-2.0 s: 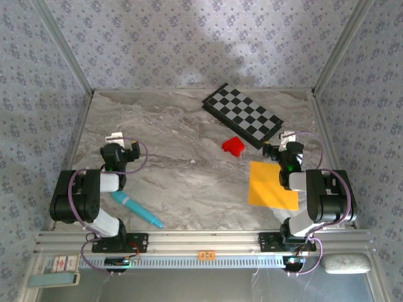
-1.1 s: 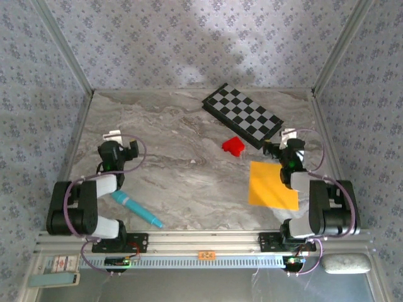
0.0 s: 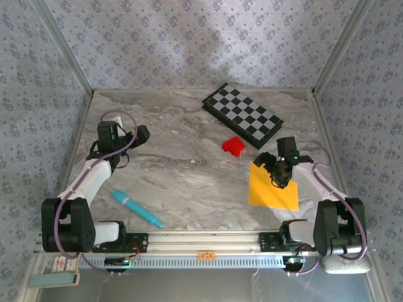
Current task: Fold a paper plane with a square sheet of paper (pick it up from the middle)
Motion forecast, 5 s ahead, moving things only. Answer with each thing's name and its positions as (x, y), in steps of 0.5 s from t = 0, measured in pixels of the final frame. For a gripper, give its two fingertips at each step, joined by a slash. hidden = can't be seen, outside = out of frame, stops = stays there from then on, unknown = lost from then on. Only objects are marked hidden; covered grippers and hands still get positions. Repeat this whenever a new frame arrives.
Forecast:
orange square sheet of paper: (274, 186) (266, 185) (238, 180) (208, 172) (202, 170) stops
robot's left gripper: (128, 139)/(145, 130) (129, 141)/(146, 132) (129, 141)/(146, 132) (130, 146)/(147, 137) (149, 142)/(169, 136) (181, 158)/(202, 157) (194, 165)/(213, 167) (194, 168)/(211, 170) (195, 168)/(210, 170) (195, 168)/(209, 170) (197, 167)/(202, 168)
robot's right gripper: (258, 164)/(274, 180) (243, 172)/(260, 186) (211, 164)/(226, 179) (181, 155)/(195, 169) (203, 132)/(219, 145) (236, 140)/(254, 151) (243, 142)/(260, 155) stops

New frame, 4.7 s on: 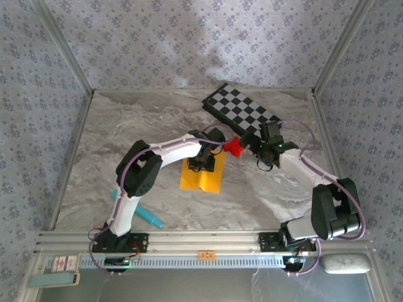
orange square sheet of paper: (202, 170) (202, 162) (201, 157) (199, 161) (197, 162) (196, 163) (194, 162) stops
robot's left gripper: (196, 169)/(207, 170) (197, 159)/(201, 158) (197, 156)/(201, 154) (192, 161)/(195, 160) (191, 163)/(194, 162) (183, 165)/(191, 162) (183, 166)/(193, 164) (182, 167)/(189, 165) stops
robot's right gripper: (244, 143)/(261, 155) (241, 141)/(257, 154) (224, 144)/(233, 150) (206, 160)/(208, 161) (203, 164)/(205, 164) (202, 163)/(203, 164) (201, 161)/(204, 163) (213, 153)/(217, 155) (214, 154)/(218, 157) (210, 156)/(213, 159) (206, 157)/(209, 159)

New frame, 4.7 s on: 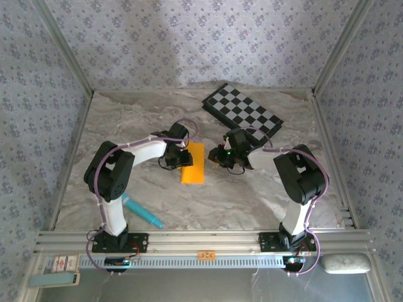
robot's left gripper: (183, 167)/(190, 166) (183, 167)/(190, 166) (183, 167)/(190, 166) (183, 167)/(190, 166) (181, 165)/(190, 163) (187, 151)/(192, 148) (194, 162)/(197, 160) (193, 167)/(195, 165) (184, 169)/(187, 167) (191, 162)/(194, 160) (184, 162)/(186, 161)
robot's right gripper: (209, 158)/(212, 160) (203, 158)/(205, 159) (199, 161)/(200, 162) (200, 163)/(201, 163) (202, 163)/(202, 163) (203, 164)/(203, 164) (203, 164)/(203, 164) (203, 164)/(204, 164) (203, 164)/(204, 164) (206, 164)/(207, 164) (207, 164)/(207, 164)

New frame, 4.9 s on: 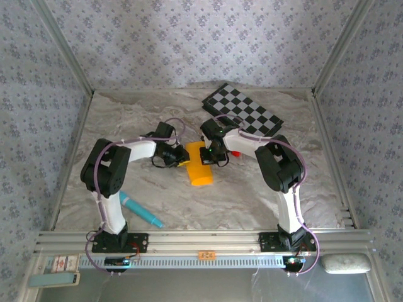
robot's left gripper: (186, 162)/(189, 161) (189, 154)/(191, 153) (189, 157)/(191, 156) (185, 150)/(187, 149) (185, 151)/(187, 150) (176, 147)/(179, 146) (194, 166)/(195, 165) (193, 173)/(194, 172) (199, 170)/(200, 169) (196, 177)/(197, 176) (192, 171)/(193, 170)

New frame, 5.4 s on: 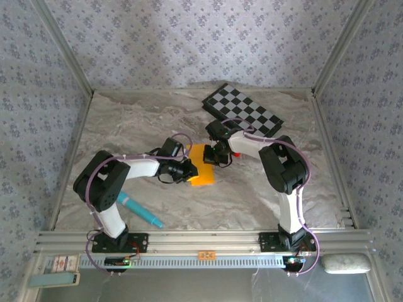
robot's left gripper: (197, 177)/(198, 176) (186, 182)/(187, 182) (198, 169)/(199, 168) (193, 178)/(193, 178) (195, 178)/(196, 178) (187, 186)/(189, 186) (186, 165)/(192, 161) (194, 157)/(200, 153) (192, 158)/(197, 154) stops
robot's right gripper: (209, 165)/(210, 165) (209, 165)/(210, 165) (209, 165)/(210, 165) (209, 164)/(210, 164) (209, 164)/(209, 164) (209, 164)/(210, 164) (207, 161)/(210, 161) (212, 150)/(221, 154) (213, 160)/(224, 165) (209, 172)/(219, 176) (208, 175)/(217, 179)

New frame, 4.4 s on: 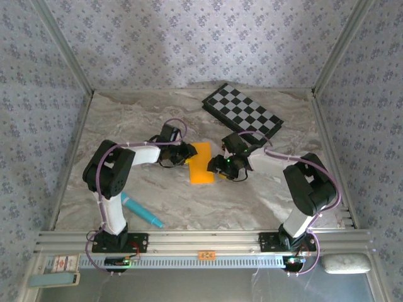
robot's right gripper: (210, 171)/(219, 175) (209, 174)/(217, 178) (207, 177)/(215, 181) (207, 175)/(212, 177) (210, 175)/(211, 176) (213, 177)/(213, 177) (208, 171)/(208, 171) (202, 169)/(202, 169) stops

